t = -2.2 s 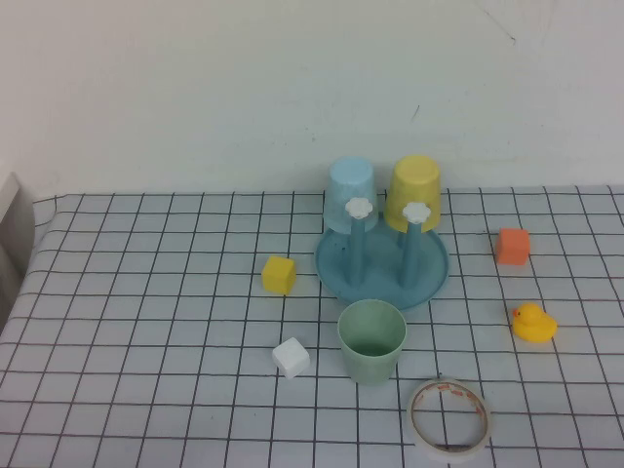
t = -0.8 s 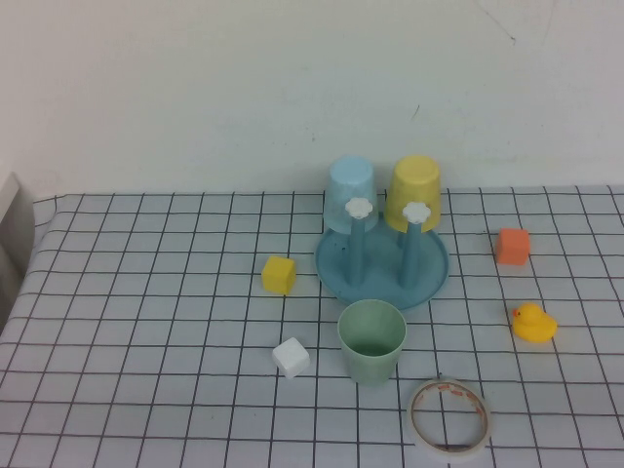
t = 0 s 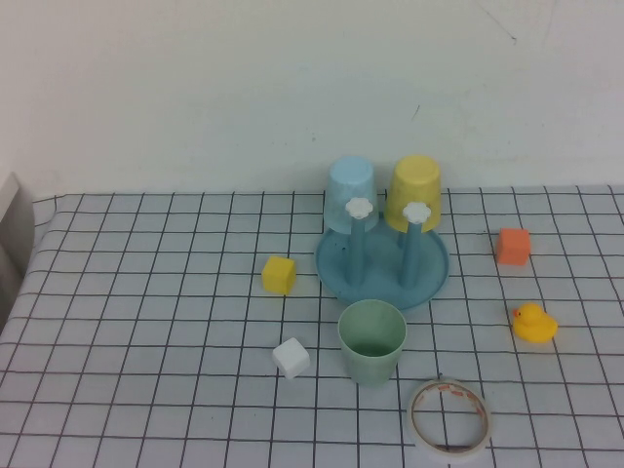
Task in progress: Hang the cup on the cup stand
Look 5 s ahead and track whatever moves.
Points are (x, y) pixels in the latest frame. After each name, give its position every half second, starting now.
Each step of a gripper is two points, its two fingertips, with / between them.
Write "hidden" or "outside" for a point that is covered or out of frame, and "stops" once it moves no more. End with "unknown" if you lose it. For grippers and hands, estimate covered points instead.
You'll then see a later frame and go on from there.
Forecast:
green plastic cup: (371, 340) (371, 340) (371, 340) (371, 340) (375, 341) (380, 345) (353, 241) (311, 178) (269, 192) (232, 301) (195, 385)
robot's left gripper: outside outside (22, 445)/(22, 445) (22, 420)/(22, 420) (23, 417)/(23, 417) (23, 417)/(23, 417) (26, 394)/(26, 394) outside (42, 335)/(42, 335) (122, 363)/(107, 314) (129, 373)/(102, 305)
robot's right gripper: outside outside (620, 363)/(620, 363) (429, 307)/(448, 288) (391, 321)/(413, 309) (388, 346)/(397, 341) (367, 236)/(368, 234) (302, 122)/(304, 118) (280, 142)/(281, 138) (275, 198)/(276, 193) (181, 347)/(180, 343)

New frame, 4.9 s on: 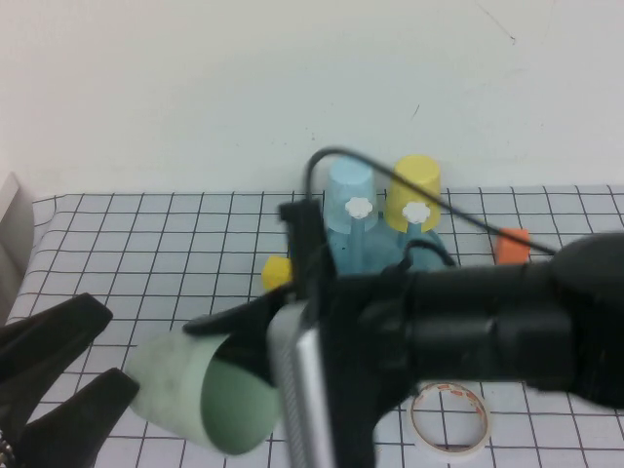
green plastic cup: (203, 389) (165, 367) (127, 345) (110, 367) (97, 372) (84, 361) (69, 345) (53, 329) (44, 319) (40, 313) (115, 263)
robot's left gripper: (131, 374)/(104, 306) (129, 373)/(104, 306) (103, 358)/(73, 288) (115, 365)/(82, 292) (103, 356)/(76, 292) (76, 345)/(58, 289) (35, 325)/(48, 285) outside/(8, 228) outside/(36, 254) outside/(53, 266) (108, 212)/(171, 257)
robot's right gripper: (191, 336)/(190, 331) (182, 289)/(181, 285) (126, 281)/(125, 277) (92, 313)/(91, 308) (89, 317)/(88, 312) (85, 351)/(79, 313) (133, 337)/(130, 274) (205, 395)/(205, 342) outside outside outside

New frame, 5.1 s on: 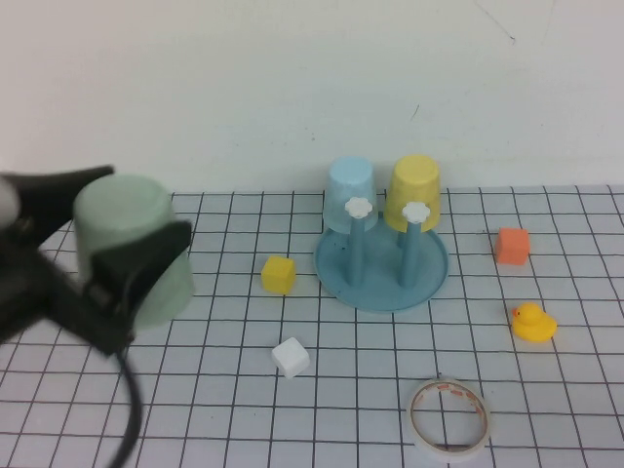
green plastic cup: (134, 251) (258, 183) (337, 167) (350, 175) (357, 165) (357, 186) (357, 226) (363, 232) stops
robot's left gripper: (125, 184)/(184, 225) (243, 79)/(289, 110) (348, 132)/(387, 165) (346, 137)/(387, 156) (356, 119)/(397, 138) (357, 156)/(395, 173) (352, 150)/(399, 171) outside/(335, 2) outside outside outside

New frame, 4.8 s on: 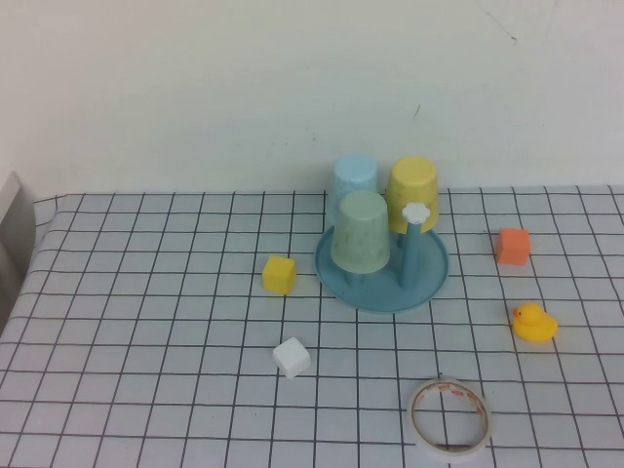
robot's left gripper: outside outside outside outside outside outside (12, 463)/(12, 463) outside outside outside outside

